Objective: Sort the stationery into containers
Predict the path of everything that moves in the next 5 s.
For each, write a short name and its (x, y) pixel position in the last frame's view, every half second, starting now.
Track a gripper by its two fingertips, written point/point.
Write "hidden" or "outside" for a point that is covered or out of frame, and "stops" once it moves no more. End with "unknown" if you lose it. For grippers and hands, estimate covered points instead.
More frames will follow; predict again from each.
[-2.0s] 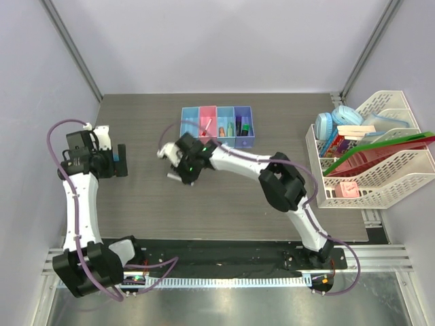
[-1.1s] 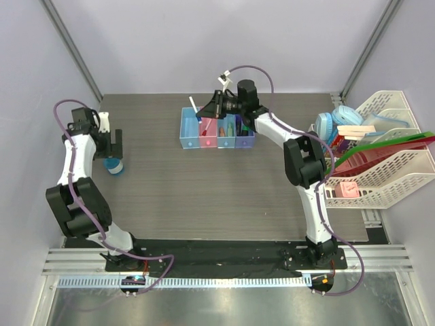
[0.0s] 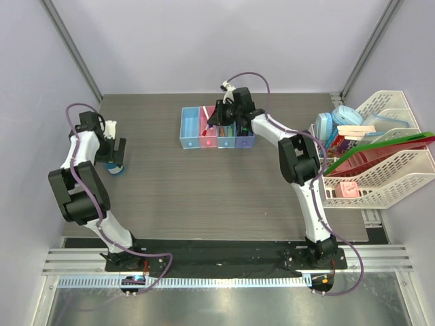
white marker with blue cap: (207, 117) (206, 126) (210, 128) stops
blue jar with white label: (114, 166) (114, 166) (114, 166) (116, 167) (118, 168) (119, 168) (119, 168) (119, 168) (119, 168) (119, 168) (134, 162)
robot's left gripper: (97, 164)/(120, 166) (103, 163)/(125, 165) (106, 160)/(127, 162) (109, 164)/(125, 166) (110, 164)/(127, 166) (110, 165)/(127, 167) (110, 167)/(127, 169) (112, 171)/(128, 172) (111, 168)/(128, 169) (114, 167)/(128, 169) (119, 165)/(132, 167)
robot's right gripper: (208, 123)/(210, 123) (202, 125)/(210, 123) (210, 118)/(219, 114) (217, 109)/(226, 104) (220, 111)/(230, 106) (221, 113)/(231, 107) (222, 114)/(232, 108) (222, 117)/(232, 112) (222, 118)/(232, 112) (222, 118)/(232, 113) (218, 123)/(229, 117)

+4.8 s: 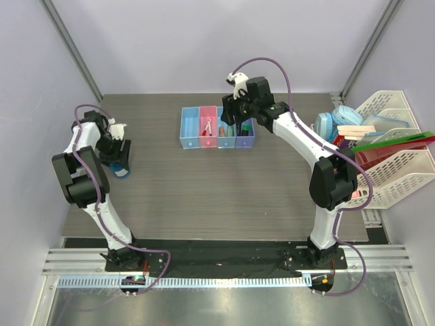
blue jar with white label: (120, 168) (153, 153) (174, 141) (184, 139) (188, 138) (190, 143) (191, 143) (193, 140) (193, 139) stops
robot's left gripper: (115, 167)/(128, 169) (143, 150)/(156, 157) (168, 139)/(181, 149) (177, 131)/(189, 144) (182, 134)/(193, 147) (185, 140)/(195, 154) (185, 137)/(195, 151) (186, 135)/(196, 149) (186, 133)/(196, 148) (186, 131)/(196, 147) (181, 126)/(197, 148)
robot's right gripper: (222, 119)/(232, 113) (206, 135)/(217, 130) (202, 130)/(201, 137) (200, 127)/(199, 142) (191, 130)/(190, 146) (197, 119)/(193, 134) (199, 121)/(196, 136) (191, 128)/(188, 142) (193, 129)/(190, 143) (195, 133)/(193, 143) (196, 135)/(194, 144)

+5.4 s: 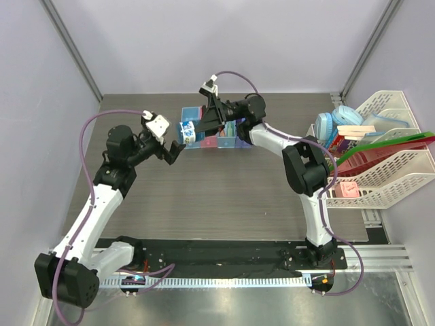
blue jar with white label: (190, 132) (189, 112) (203, 104) hidden hidden hidden hidden hidden hidden hidden hidden
robot's left gripper: (166, 125)/(185, 143) (157, 130)/(178, 146) (146, 134)/(168, 148) (149, 149)/(169, 164) (149, 154)/(168, 169) (149, 157)/(168, 172) stops
robot's right gripper: (194, 132)/(191, 138) (192, 120)/(187, 122) (205, 93)/(216, 88) (202, 131)/(212, 119) (198, 119)/(209, 106) (189, 132)/(197, 119) (189, 131)/(197, 118) (190, 131)/(197, 118) (190, 132)/(197, 114) (191, 132)/(197, 113) (191, 129)/(198, 110)

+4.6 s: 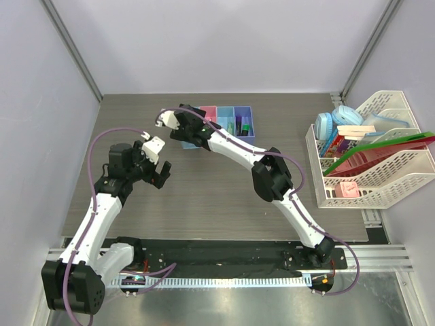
white marker with blue cap: (210, 128) hidden hidden (210, 128) (210, 128) (210, 128) (211, 128) (211, 128) (213, 131) (214, 136) (216, 144)
blue jar with white label: hidden hidden hidden (190, 120) (190, 120) (190, 120) (191, 121) (193, 123) (195, 129) (196, 135) (199, 144)
blue, pink and purple organizer: (217, 127) (217, 127) (217, 127) (217, 127) (217, 127) (218, 127) (218, 127) (219, 127) (221, 130) (222, 135) (224, 143)
robot's left gripper: (151, 159)/(170, 173) (151, 160)/(170, 174) (151, 160)/(170, 174) (152, 158)/(171, 172) (152, 127)/(171, 136) (149, 108)/(169, 116) (156, 117)/(174, 125) (162, 121)/(179, 130) (165, 125)/(182, 135) (166, 129)/(183, 139) (169, 133)/(186, 146)
robot's right gripper: (191, 131)/(197, 112) (191, 127)/(198, 109) (192, 124)/(199, 106) (211, 116)/(225, 99) (249, 109)/(266, 99) (257, 116)/(274, 109) (255, 120)/(272, 115) (256, 132)/(273, 127) (258, 136)/(275, 131) (261, 143)/(277, 136) (264, 150)/(281, 142)

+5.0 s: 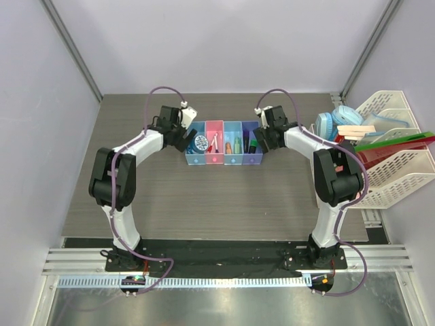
white marker with blue cap: (216, 144) (217, 146) (218, 147) hidden hidden (229, 149) stops
blue jar with white label: (199, 144) (200, 146) (200, 147) (204, 148) (208, 151) (208, 151) (207, 151) (207, 151) (207, 151) (208, 149) (207, 143)
blue, pink and purple organizer: (224, 143) (224, 144) (226, 145) (232, 146) (238, 147) stops
robot's left gripper: (169, 133)/(186, 146) (169, 135)/(186, 148) (167, 137)/(185, 149) (173, 145)/(190, 157) (162, 144)/(180, 154) (146, 148)/(166, 157) (142, 155)/(162, 164) (142, 158)/(162, 167) (142, 159)/(162, 168) (142, 162)/(162, 171) (142, 166)/(162, 175)
robot's right gripper: (264, 150)/(281, 142) (266, 152)/(282, 143) (262, 144)/(279, 134) (229, 140)/(244, 126) (219, 154)/(229, 137) (211, 160)/(216, 143) (211, 159)/(216, 142) (213, 157)/(218, 140) (212, 157)/(214, 145) (213, 154)/(216, 141) (208, 145)/(211, 131)

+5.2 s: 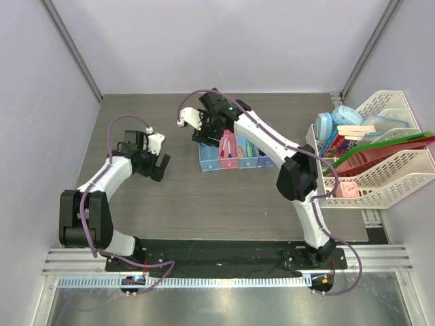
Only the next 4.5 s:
white marker with blue cap: (229, 149) (229, 149) (230, 149) (230, 149) (230, 149) (225, 151) (220, 151) stops
blue jar with white label: (207, 141) (208, 145) (209, 149) (209, 149) (209, 149) (204, 150) (198, 149) stops
blue, pink and purple organizer: (238, 147) (238, 147) (239, 147) (239, 147) (239, 147) (233, 148) (228, 149) stops
robot's left gripper: (142, 168)/(162, 177) (140, 172)/(160, 180) (141, 174)/(160, 182) (149, 168)/(167, 176) (170, 145)/(187, 155) (170, 146)/(187, 156) (170, 149)/(187, 158) (163, 147)/(181, 157) (116, 144)/(140, 148) (119, 149)/(143, 154)
robot's right gripper: (209, 144)/(211, 129) (214, 151)/(213, 135) (215, 154)/(212, 133) (247, 120)/(261, 104) (278, 140)/(294, 128) (276, 146)/(293, 136) (268, 150)/(286, 143) (268, 147)/(288, 139) (285, 130)/(310, 124) (281, 145)/(305, 138)

